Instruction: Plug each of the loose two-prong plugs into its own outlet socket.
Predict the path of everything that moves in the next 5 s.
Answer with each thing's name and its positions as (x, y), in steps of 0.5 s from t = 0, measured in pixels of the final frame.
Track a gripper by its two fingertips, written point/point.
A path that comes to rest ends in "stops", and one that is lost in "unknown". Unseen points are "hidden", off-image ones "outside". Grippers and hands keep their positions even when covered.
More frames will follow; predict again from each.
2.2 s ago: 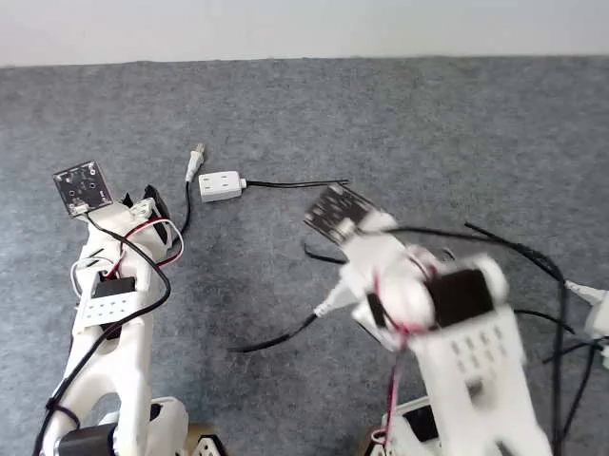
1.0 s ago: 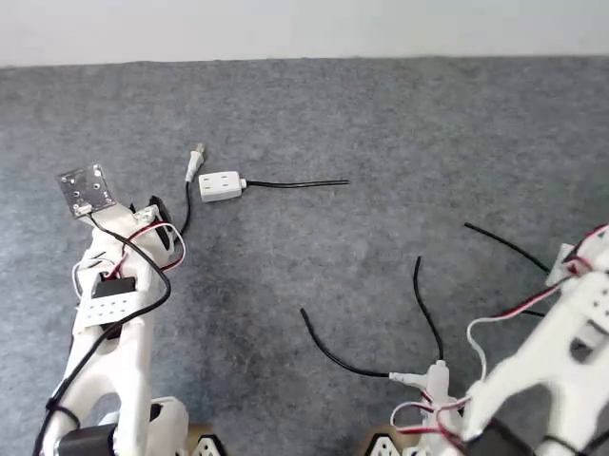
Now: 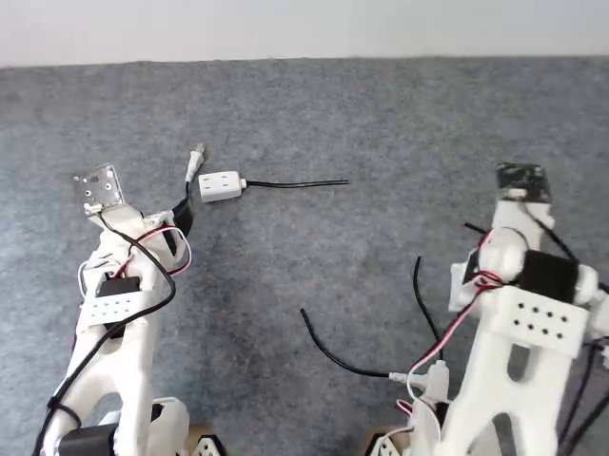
joined white plug and socket with black cords: (411, 371) (411, 371) (411, 371) (403, 371) (391, 370) stops
left gripper: (141, 214)/(188, 199) (141, 214)/(188, 199) (144, 214)/(190, 199) (146, 215)/(191, 200) (146, 215)/(191, 201) (151, 218)/(196, 206) (168, 229)/(216, 225) (179, 236)/(230, 237) (182, 237)/(235, 240) (181, 237)/(233, 240) (188, 256)/(240, 262)
right gripper: (488, 294)/(519, 298) (443, 332)/(474, 332) (430, 368)/(460, 360) (421, 381)/(450, 369) (416, 379)/(445, 365) (417, 376)/(444, 361) (416, 387)/(440, 370) (413, 373)/(436, 357) (424, 329)/(449, 321) (429, 319)/(454, 309) (433, 322)/(456, 311)

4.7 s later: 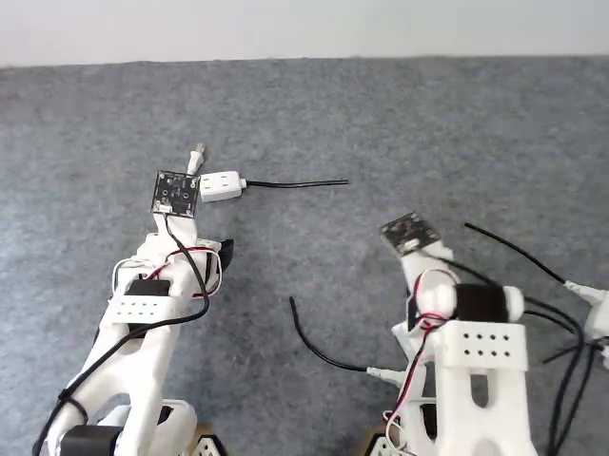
white outlet socket with black cord: (238, 185) (238, 185) (238, 185) (238, 185) (238, 185) (238, 183) (237, 184) (236, 185) (232, 205) (235, 237) (241, 257)
left gripper: (180, 237)/(232, 240) (193, 268)/(245, 276) (174, 241)/(226, 243) (177, 205)/(234, 219) (185, 178)/(225, 212) (199, 167)/(227, 205) (206, 184)/(235, 207) (214, 201)/(243, 209) (212, 225)/(243, 227) (217, 258)/(249, 260) (222, 278)/(255, 281)
right gripper: (427, 327)/(450, 313) (437, 319)/(461, 310) (472, 331)/(498, 328) (477, 332)/(502, 335) (475, 334)/(500, 337) (464, 334)/(490, 335) (461, 334)/(487, 334) stops

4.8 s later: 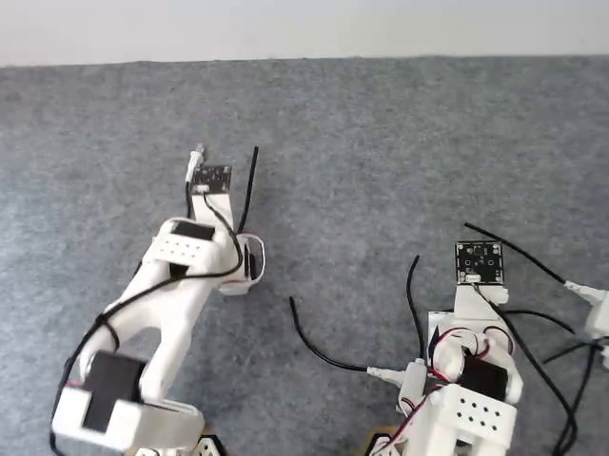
white outlet socket with black cord: (237, 253) (247, 263) (249, 267) (239, 261) stops
left gripper: (219, 274)/(252, 276) (226, 285)/(260, 289) (227, 288)/(262, 292) (206, 284)/(278, 282) (149, 282)/(247, 262) (84, 290)/(174, 241) (86, 298)/(172, 250) (42, 290)/(121, 238) (19, 289)/(92, 232) (15, 291)/(88, 231) (15, 291)/(88, 231)
right gripper: (457, 334)/(482, 334) (457, 334)/(482, 334) (457, 334)/(482, 334) (457, 334)/(482, 334) (450, 330)/(476, 332) (406, 300)/(431, 299) (303, 266)/(324, 255) (242, 237)/(263, 226) (197, 210)/(221, 203) (185, 203)/(209, 197) (187, 207)/(210, 201)

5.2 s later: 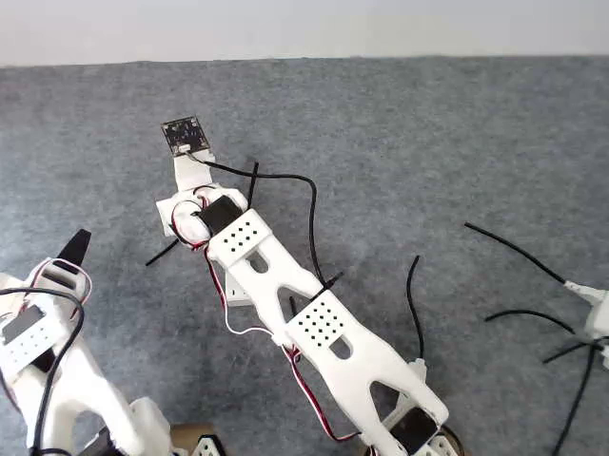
white two-prong plug with black cord: (188, 197) (193, 202) (200, 199) (195, 197) (190, 195) (190, 195) (190, 195) (190, 195) (192, 195) (196, 198) (190, 209)
left gripper: (15, 291)/(88, 231) (16, 290)/(89, 230) (16, 290)/(89, 230) (19, 286)/(94, 228) (22, 283)/(98, 227) (22, 281)/(99, 225) (19, 282)/(95, 224) (11, 287)/(82, 227) (8, 289)/(78, 228) (10, 286)/(81, 225) (11, 280)/(83, 219)
right gripper: (187, 208)/(210, 202) (196, 222)/(211, 217) (204, 227)/(215, 221) (194, 228)/(207, 224) (184, 230)/(199, 226) (181, 225)/(198, 223) (180, 224)/(197, 223) (183, 229)/(194, 228) (185, 230)/(191, 229) (188, 233)/(193, 232) (194, 239)/(200, 236)

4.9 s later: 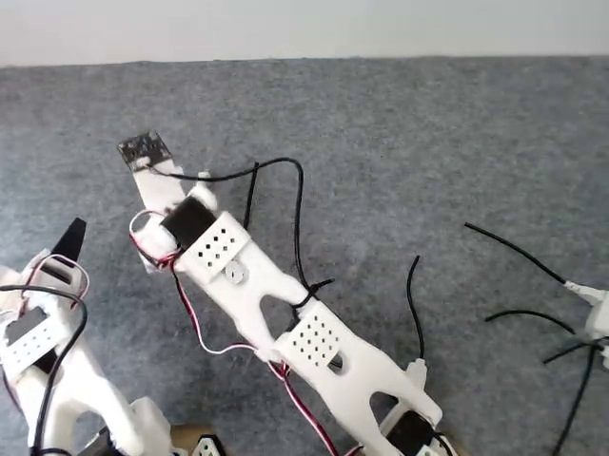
white two-prong plug with black cord: (190, 209) hidden hidden hidden (402, 278) (400, 260) (383, 256) (377, 257) (382, 255) (387, 250) (387, 249)
left gripper: (10, 280)/(83, 219) (12, 279)/(85, 219) (13, 277)/(86, 218) (13, 276)/(88, 218) (14, 277)/(88, 218) (16, 278)/(91, 221) (19, 278)/(95, 222) stops
right gripper: (181, 237)/(187, 235) (247, 246)/(254, 243) (314, 254)/(320, 252) (378, 274)/(385, 273) (410, 287)/(416, 286) (408, 264)/(416, 264) (399, 265)/(414, 265) (388, 279)/(413, 276) (389, 291)/(415, 287) (395, 292)/(422, 289) (401, 283)/(429, 280)

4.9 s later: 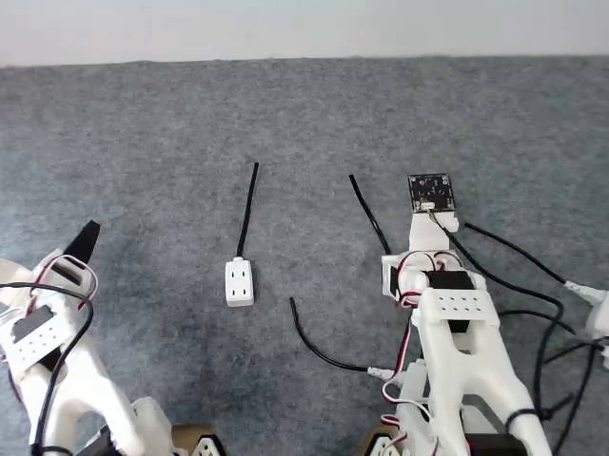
white two-prong plug with black cord: (387, 249) (387, 249) (387, 249) (388, 249) (388, 249) (386, 250) (383, 252) (333, 254) (300, 256) (278, 261) (262, 261)
left gripper: (20, 278)/(96, 222) (21, 278)/(97, 222) (22, 277)/(98, 221) (23, 276)/(100, 220) (23, 276)/(100, 220) (23, 276)/(100, 220) (23, 276)/(100, 220) (69, 286)/(149, 236) (130, 289)/(179, 282) (159, 300)/(189, 308) (175, 310)/(194, 323)
right gripper: (402, 283)/(429, 280) (399, 282)/(427, 277) (394, 280)/(422, 273) (389, 280)/(414, 272) (390, 279)/(412, 271) (389, 278)/(407, 271) (389, 280)/(402, 275) (342, 285)/(354, 278) (318, 288)/(328, 278) (291, 287)/(301, 276) (266, 283)/(277, 273)

